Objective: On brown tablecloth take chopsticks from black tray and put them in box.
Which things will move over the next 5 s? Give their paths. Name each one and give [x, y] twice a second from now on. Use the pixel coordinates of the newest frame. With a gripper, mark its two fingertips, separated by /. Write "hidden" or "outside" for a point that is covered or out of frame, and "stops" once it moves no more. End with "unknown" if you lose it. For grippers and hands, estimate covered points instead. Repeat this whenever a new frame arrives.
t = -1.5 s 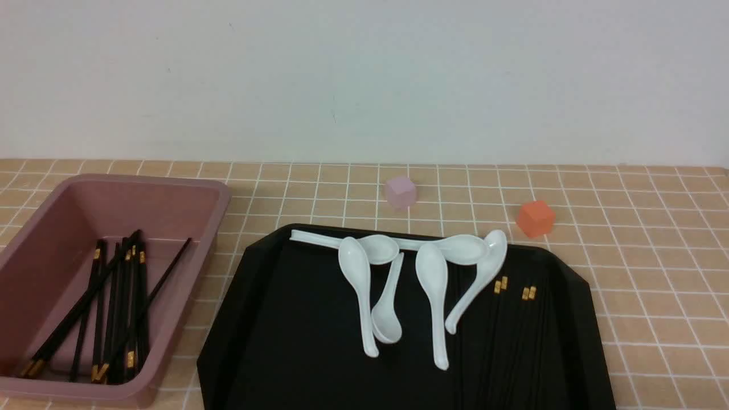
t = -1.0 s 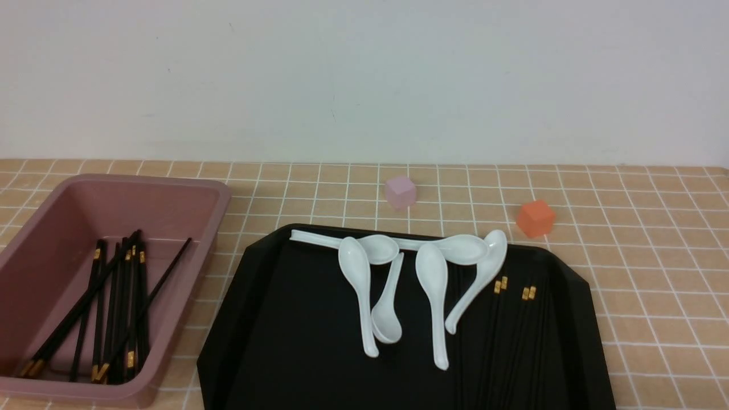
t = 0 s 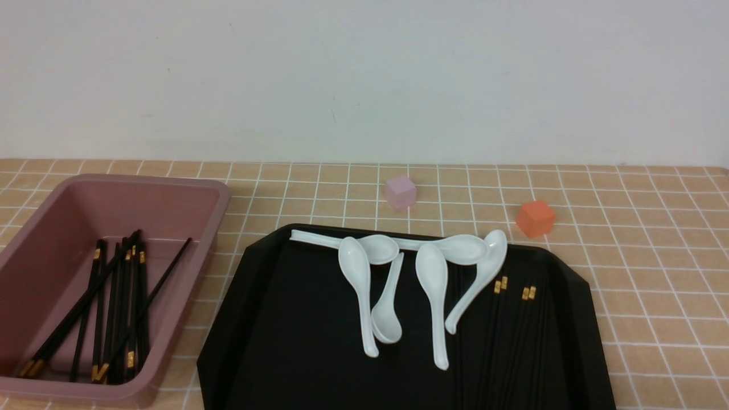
white soup spoon: [434, 297] [434, 297] [434, 297] [434, 297] [434, 297] [434, 297] [433, 297] [433, 297] [432, 297] [422, 294] [413, 291]
robot's right gripper: outside outside outside outside [444, 381]/[468, 377] [458, 378]/[487, 372] [449, 374]/[477, 371] [448, 385]/[477, 383] [435, 409]/[465, 407] outside outside

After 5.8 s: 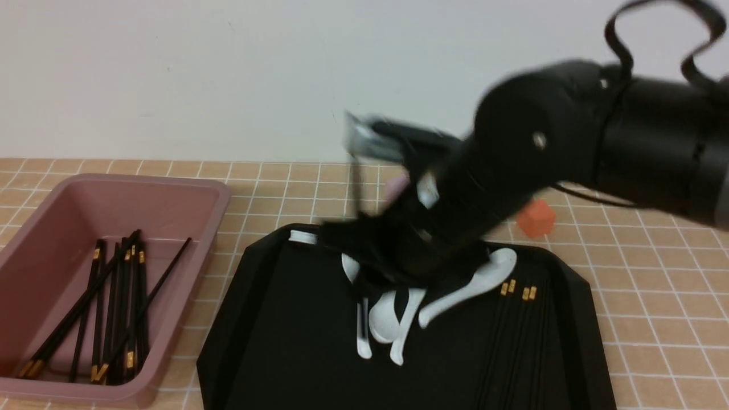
black chopstick: [360, 245] [185, 216] [110, 248] [138, 290] [148, 298] stops
robot's right gripper: [348, 291]/[362, 293] [176, 271]/[190, 273] [88, 308]/[103, 309] [98, 310]/[132, 304] [287, 140]/[287, 140] [633, 191]/[634, 190] [605, 342]/[606, 341] [593, 387]/[595, 384] [618, 387]/[621, 382] outside outside

